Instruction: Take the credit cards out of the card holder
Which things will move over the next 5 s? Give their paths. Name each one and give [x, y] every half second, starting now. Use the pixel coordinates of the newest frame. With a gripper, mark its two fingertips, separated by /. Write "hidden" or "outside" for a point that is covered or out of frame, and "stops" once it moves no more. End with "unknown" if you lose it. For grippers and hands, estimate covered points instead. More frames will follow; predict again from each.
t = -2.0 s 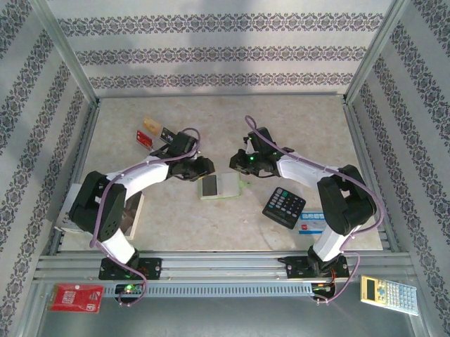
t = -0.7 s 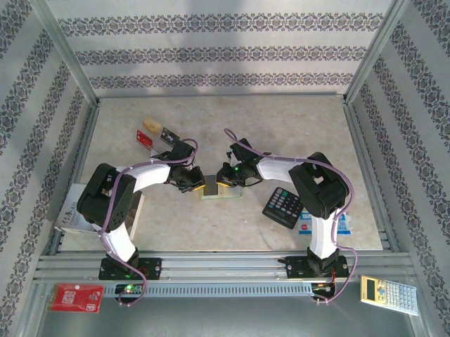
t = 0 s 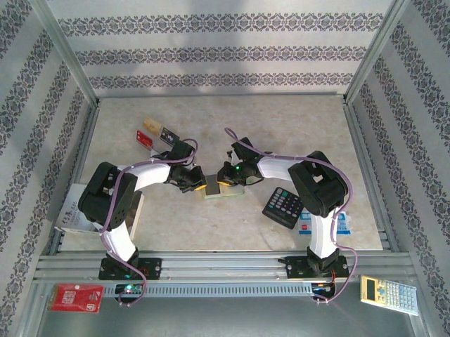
black credit card: [212, 185] [213, 185] [212, 185] [211, 185] [210, 185] [211, 185] [212, 184] [214, 184] [218, 183] [225, 179] [230, 172]
robot's left gripper: [205, 185]/[206, 184] [205, 185]/[207, 184] [201, 184]/[206, 182] [202, 181]/[205, 180] [205, 184]/[209, 182] [203, 183]/[208, 181] [206, 185]/[209, 183] [207, 185]/[209, 184] [206, 185]/[209, 183] [203, 182]/[209, 180] [196, 175]/[207, 169]
robot's right gripper: [217, 181]/[218, 182] [218, 181]/[219, 181] [222, 181]/[222, 181] [220, 179]/[222, 179] [216, 183]/[220, 184] [216, 184]/[220, 185] [217, 184]/[220, 185] [219, 184]/[220, 185] [223, 183]/[224, 183] [228, 179]/[228, 179] [235, 171]/[235, 172]

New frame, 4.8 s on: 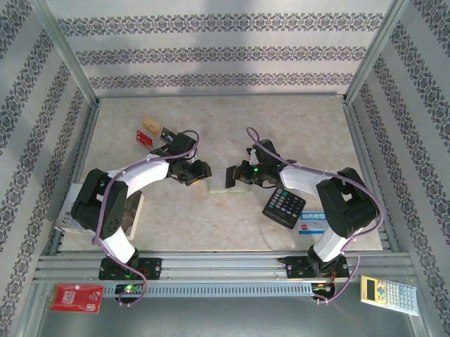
black credit card: [231, 177] [230, 164] [217, 150] [212, 150] [201, 148] [173, 140] [171, 138] stops
robot's left gripper: [201, 178]/[209, 175] [194, 172]/[206, 163] [209, 160]/[216, 152] [213, 151]/[214, 149] [199, 152]/[199, 152] [164, 146]/[164, 146] [162, 133]/[162, 133] [167, 132]/[167, 132] [167, 135]/[171, 131] [168, 136]/[177, 129] [156, 154]/[176, 140]
robot's right gripper: [234, 176]/[234, 176] [234, 164]/[234, 164] [222, 150]/[222, 150] [222, 149]/[222, 149] [225, 149]/[232, 155] [234, 154]/[250, 161] [235, 152]/[254, 158] [235, 152]/[253, 158] [234, 151]/[252, 157] [233, 154]/[251, 160] [218, 181]/[234, 180]

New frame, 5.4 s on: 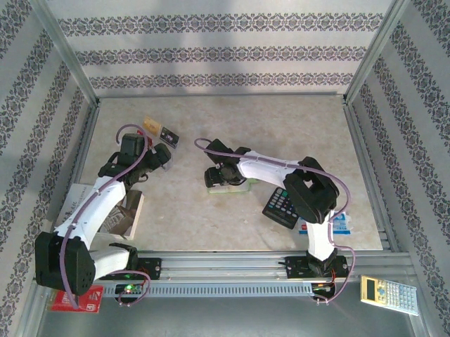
robot's left gripper: [143, 164]/[164, 151] [145, 164]/[167, 153] [154, 164]/[174, 154] [187, 174]/[195, 170] [210, 184]/[214, 182] [213, 184]/[215, 182] [216, 184]/[217, 183] [216, 184]/[218, 183] [219, 181]/[225, 178] [230, 178]/[236, 175] [234, 181]/[241, 177]
robot's right gripper: [210, 182]/[226, 180] [214, 184]/[228, 182] [220, 183]/[229, 182] [223, 182]/[228, 182] [223, 182]/[228, 182] [223, 182]/[228, 182] [223, 182]/[228, 182] [228, 174]/[238, 175] [239, 168]/[249, 171] [246, 166]/[255, 169] [249, 167]/[258, 171]

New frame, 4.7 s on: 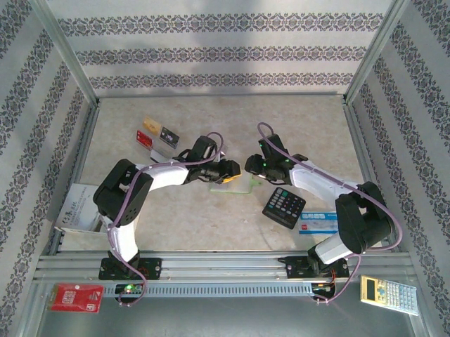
robot's left gripper: [236, 176]/[242, 172] [235, 179]/[243, 175] [239, 170]/[248, 165] [236, 179]/[245, 174] [233, 176]/[241, 172] [212, 170]/[218, 167] [214, 176]/[218, 174] [212, 179]/[215, 178] stops
robot's right gripper: [248, 166]/[257, 170] [249, 166]/[258, 170] [254, 164]/[263, 168] [254, 163]/[262, 168] [251, 164]/[257, 167] [231, 173]/[234, 175] [228, 177]/[230, 178] [228, 179]/[230, 181] stops

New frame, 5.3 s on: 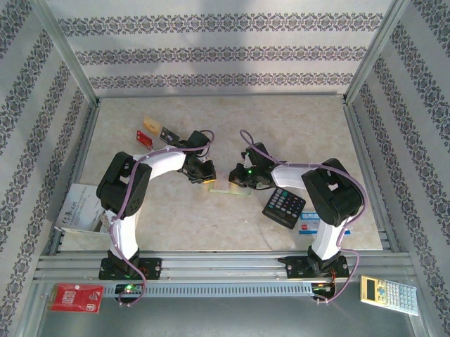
pale pink credit card: [222, 181] [225, 181] [225, 181] [228, 179] [234, 172] [239, 166] [233, 159] [227, 156] [225, 156] hidden hidden
robot's left gripper: [211, 179]/[214, 178] [209, 177]/[212, 176] [219, 179]/[221, 178] [218, 180]/[220, 179] [218, 179]/[223, 177] [211, 175]/[222, 170] [220, 168]/[230, 159] [224, 155]/[227, 151] [222, 153]/[222, 153] [186, 154]/[186, 154] [146, 174]/[146, 174]
robot's right gripper: [228, 180]/[229, 180] [232, 181]/[232, 181] [232, 180]/[233, 181] [229, 180]/[232, 182] [236, 180]/[237, 180] [245, 169]/[245, 169] [236, 158]/[236, 158] [232, 156]/[232, 156] [232, 156]/[234, 159] [240, 157]/[253, 163] [244, 161]/[264, 167]

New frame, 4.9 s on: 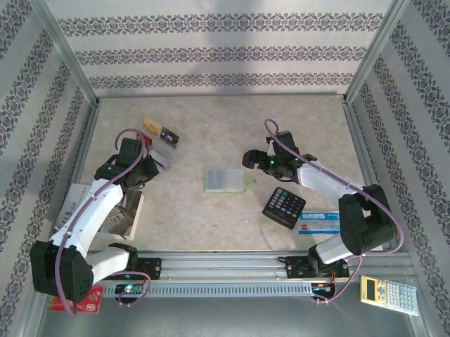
robot's left gripper: [150, 168]/[150, 168] [146, 178]/[146, 178] [153, 169]/[153, 169] [154, 156]/[154, 156] [155, 155]/[155, 155] [154, 153]/[154, 153] [155, 155]/[157, 154] [157, 156]/[160, 152] [156, 156]/[164, 147] [145, 149]/[158, 136] [134, 167]/[155, 152]
robot's right gripper: [245, 161]/[264, 167] [244, 163]/[265, 167] [244, 163]/[266, 167] [245, 163]/[266, 167] [245, 163]/[265, 167] [244, 163]/[265, 167] [244, 163]/[264, 167] [244, 164]/[264, 168] [244, 164]/[264, 168] [238, 168]/[257, 171] [215, 179]/[233, 178]

